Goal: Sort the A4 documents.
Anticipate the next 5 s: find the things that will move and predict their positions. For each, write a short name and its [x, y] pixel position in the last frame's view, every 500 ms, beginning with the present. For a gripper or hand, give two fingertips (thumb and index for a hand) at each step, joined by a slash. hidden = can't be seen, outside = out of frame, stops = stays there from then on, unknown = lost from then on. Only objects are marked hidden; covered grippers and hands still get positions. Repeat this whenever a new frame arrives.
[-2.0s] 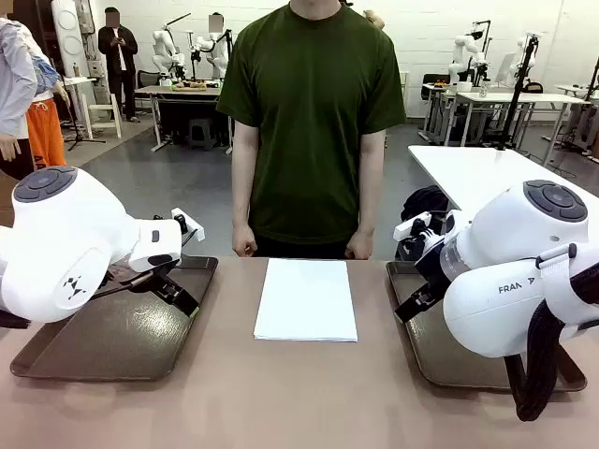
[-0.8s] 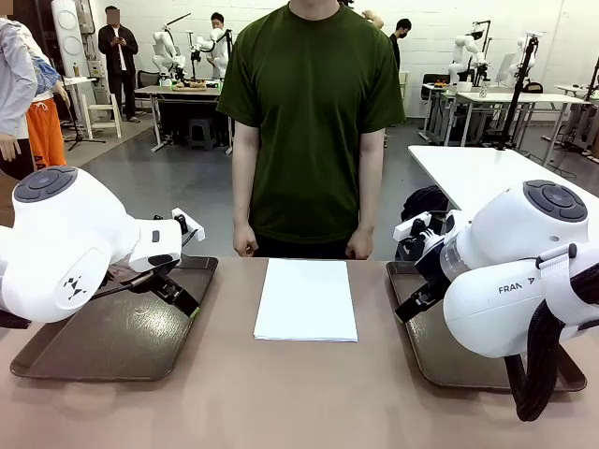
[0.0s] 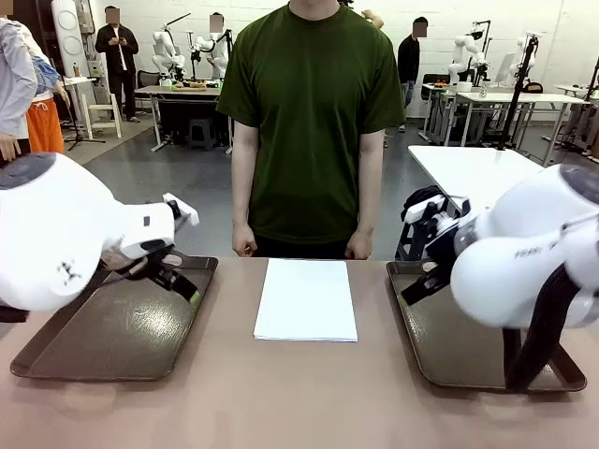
white A4 sheet: [306, 298] [306, 298] [306, 298] [306, 298] [304, 298] [295, 295] [283, 273] [280, 219] [281, 217] [282, 219] [291, 224]
hand on the left: [255, 251]/[247, 254] [255, 251]/[247, 254] [255, 248]/[248, 253] [263, 243]/[254, 251] [284, 263]/[257, 272] [273, 265]/[249, 271] [259, 245]/[244, 251] [261, 205]/[246, 211] [257, 207]/[247, 211] [250, 209]/[240, 211] [256, 212]/[248, 213]
hand on the right: [347, 254]/[356, 258] [347, 254]/[356, 258] [347, 254]/[355, 258] [343, 252]/[351, 259] [339, 245]/[346, 259] [336, 247]/[345, 264] [325, 240]/[327, 247] [317, 212]/[331, 217] [321, 209]/[334, 214] [404, 246]/[429, 259] [430, 252]/[458, 270]
robot's left gripper: [192, 295]/[162, 276] [145, 243]/[118, 226] [110, 221]/[87, 207] [113, 233]/[91, 219] [114, 241]/[93, 227] stops
robot's right gripper: [436, 278]/[405, 297] [502, 241]/[478, 258] [536, 231]/[515, 243] [543, 243]/[522, 253] stops

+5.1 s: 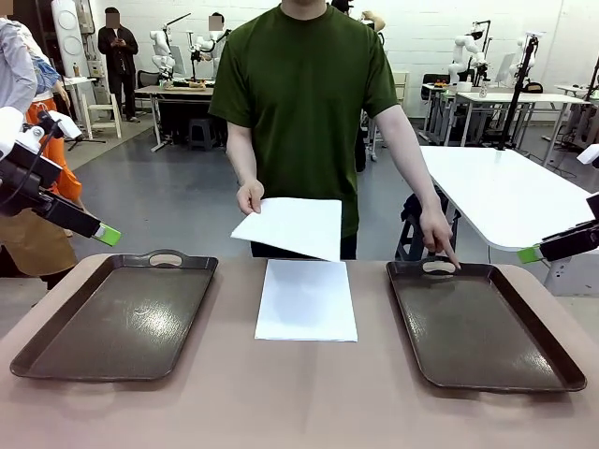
white A4 sheet: [293, 225] [294, 230] [292, 230] [294, 228] [295, 228] [296, 228] [296, 227] [296, 228] [295, 229] [291, 230] [298, 241]
hand on the left: [258, 212]/[250, 214] [260, 214]/[251, 217] [259, 214]/[250, 217] [260, 213]/[251, 216] [262, 212]/[253, 216] [263, 212]/[253, 216] [262, 212]/[253, 215] [262, 213]/[253, 216] [262, 213]/[253, 217] [258, 212]/[249, 216] [259, 223]/[253, 230]
robot's right gripper: [546, 245]/[523, 256] [534, 250]/[512, 258] [439, 267]/[420, 252] [373, 262]/[356, 237] [343, 248]/[329, 216] [339, 244]/[329, 210] [331, 242]/[326, 207] [323, 236]/[320, 216] [325, 225]/[325, 223] [319, 226]/[319, 226] [317, 225]/[317, 225]

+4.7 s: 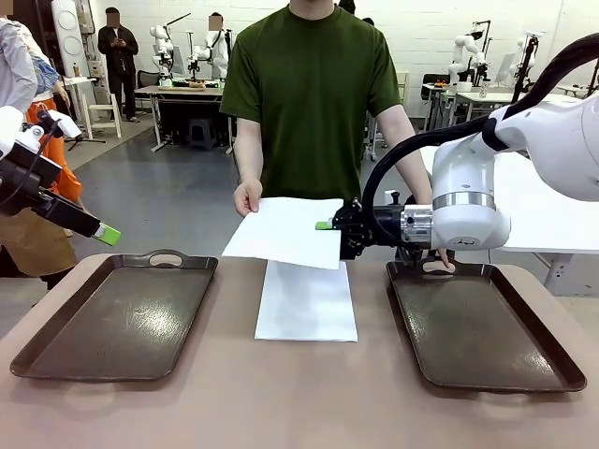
white A4 sheet: [288, 231] [305, 248] [308, 250] [310, 252] [383, 255] [457, 259] [445, 260] [422, 300] [433, 312] [454, 313] [462, 315]
hand on the left: [256, 211]/[246, 215] [262, 231]/[257, 240] [254, 250]/[247, 254] [259, 251]/[254, 255] stops
hand on the right: [428, 250]/[449, 268] [429, 250]/[452, 270] [429, 250]/[452, 270] [431, 250]/[455, 269] outside outside outside [431, 241]/[453, 255] [432, 242]/[454, 254] [432, 242]/[455, 253] [429, 236]/[450, 248]
robot's right gripper: [317, 226]/[317, 225] [318, 225]/[318, 225] [318, 225]/[318, 225] [319, 226]/[319, 226] [417, 234]/[417, 233] [451, 233]/[451, 233] [452, 227]/[453, 227] [427, 275]/[427, 274] [455, 287]/[455, 286] [472, 296]/[471, 296] [479, 298]/[478, 297]

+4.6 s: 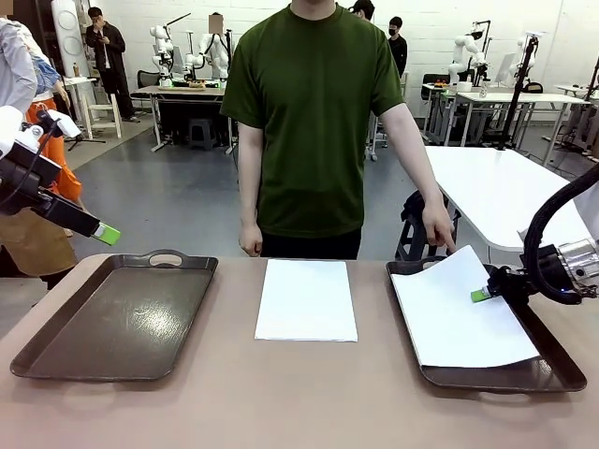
white A4 sheet: [459, 313] [462, 315] [466, 317] [469, 318] stops
hand on the right: [432, 242]/[455, 253] [428, 234]/[448, 247] [423, 226]/[441, 242] [411, 223]/[426, 239] [368, 241]/[374, 248] [358, 246]/[363, 251] stops
robot's right gripper: [472, 297]/[472, 297] [481, 298]/[478, 295] [494, 297]/[481, 289] [520, 294]/[498, 287] [521, 292]/[499, 285] [522, 292]/[500, 285] [522, 292]/[500, 285] [522, 292]/[500, 285] [528, 230]/[515, 235] [522, 219]/[525, 233] [517, 217]/[523, 233]

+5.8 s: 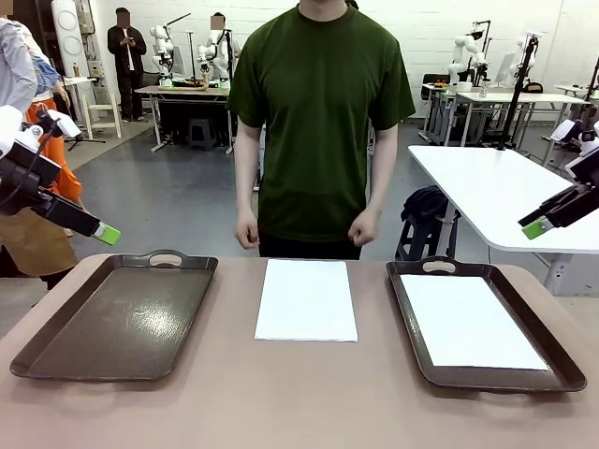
white A4 sheet: [306, 299] [303, 299] [296, 292] [276, 257] [279, 214] [286, 206] [290, 200] [287, 199] [292, 210] [297, 228] [291, 229]
hand on the left: [256, 241]/[251, 247] [269, 251]/[254, 257] [277, 264]/[253, 268] [256, 230]/[241, 231] [257, 199]/[244, 207] [258, 200]/[246, 205] [258, 200]/[248, 203] [254, 200]/[246, 204] [254, 206]/[247, 210] [258, 216]/[250, 219] [257, 214]/[248, 217]
hand on the right: [350, 236]/[356, 243] [343, 234]/[347, 241] [336, 241]/[337, 252] [327, 228]/[328, 249] [322, 210]/[331, 217] [327, 206]/[334, 213] [329, 203]/[334, 210] [326, 201]/[330, 208] [371, 217]/[387, 226] [441, 244]/[473, 256] [440, 245]/[471, 259]

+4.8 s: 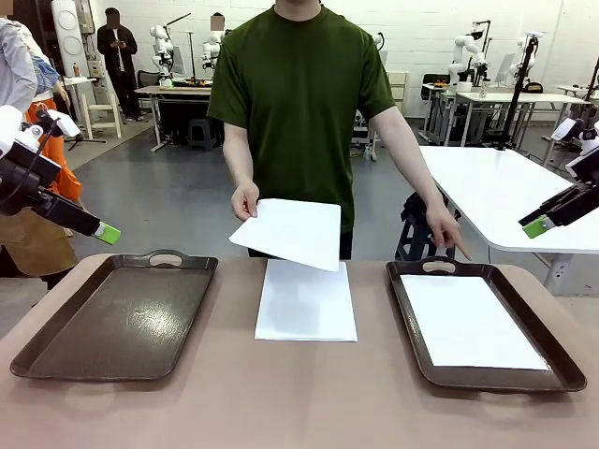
white A4 sheet: [291, 231] [292, 226] [295, 222] [301, 220] [307, 218] [311, 219] stops
hand on the left: [256, 216]/[247, 220] [258, 210]/[249, 214] [262, 207]/[253, 211] [266, 205]/[257, 209] [271, 203]/[261, 208] [273, 204]/[264, 208] [275, 205]/[266, 209] [274, 206]/[266, 210] [275, 206]/[267, 210] [274, 205]/[266, 210] [270, 202]/[265, 210]
robot's right gripper: [524, 227]/[527, 234] [524, 228]/[527, 234] [497, 236]/[505, 234] [414, 231]/[420, 212] [369, 235]/[369, 204] [348, 235]/[348, 203] [345, 233]/[348, 200] [340, 230]/[343, 206] [338, 223]/[339, 214] stops

